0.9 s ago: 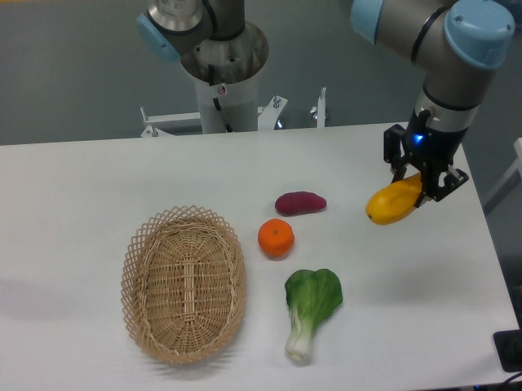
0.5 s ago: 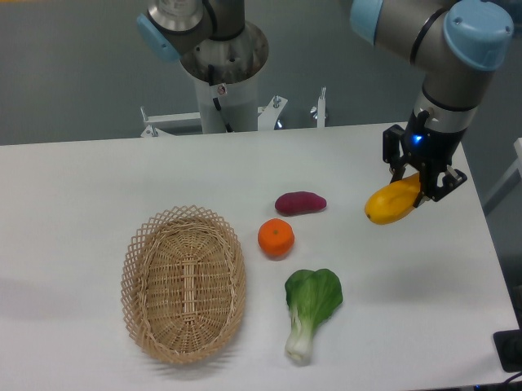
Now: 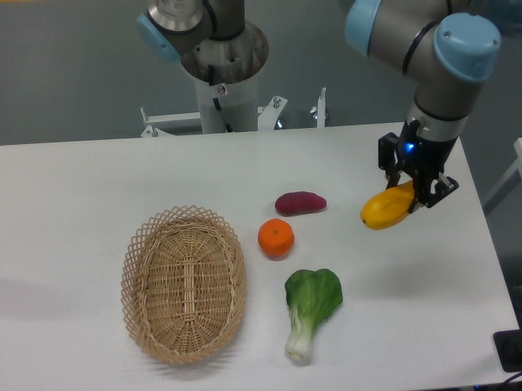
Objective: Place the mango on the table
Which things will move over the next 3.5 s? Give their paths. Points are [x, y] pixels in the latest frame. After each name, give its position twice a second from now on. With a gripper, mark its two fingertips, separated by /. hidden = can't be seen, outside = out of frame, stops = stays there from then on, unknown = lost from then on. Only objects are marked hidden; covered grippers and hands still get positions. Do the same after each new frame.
yellow mango: [391, 205] [391, 223] [389, 233] [387, 236] stops
gripper: [413, 208]/[391, 190] [409, 225]/[391, 207] [409, 239]/[396, 219] [400, 240]/[389, 222] [400, 242]/[385, 217] [415, 245]/[393, 212] [432, 239]/[406, 205] [458, 230]/[425, 193]

